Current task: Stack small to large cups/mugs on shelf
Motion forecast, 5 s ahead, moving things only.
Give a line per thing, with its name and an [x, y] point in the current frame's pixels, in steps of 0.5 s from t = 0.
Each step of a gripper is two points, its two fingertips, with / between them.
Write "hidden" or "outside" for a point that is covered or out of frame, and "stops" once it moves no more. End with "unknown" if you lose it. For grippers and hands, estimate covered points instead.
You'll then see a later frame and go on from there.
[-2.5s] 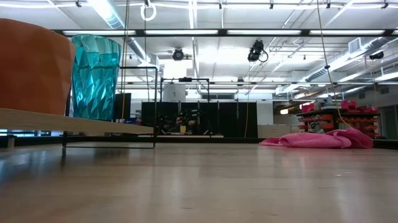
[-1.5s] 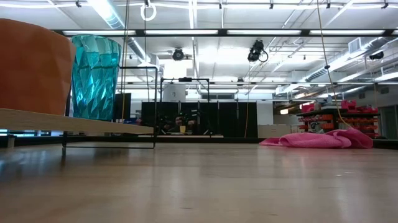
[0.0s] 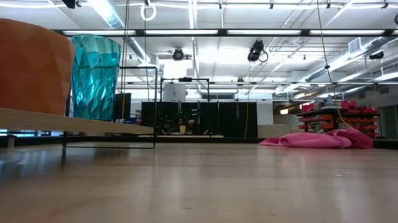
robot's left gripper: outside [96, 0]/outside [91, 11]/[90, 9] [98, 29]/[98, 28] [98, 23]/[98, 23] [95, 25]/[95, 24] [94, 33]/[94, 32] [94, 40]/[95, 39] [101, 56]/[102, 56] [98, 67]/[99, 67] [90, 70]/[91, 69]

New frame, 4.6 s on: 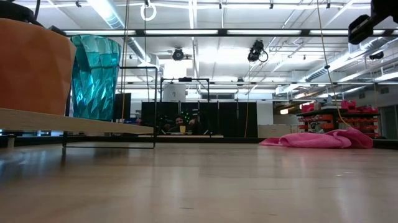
robot's left gripper: [96, 68]/[97, 67] [89, 70]/[90, 70] [84, 79]/[85, 79] stops

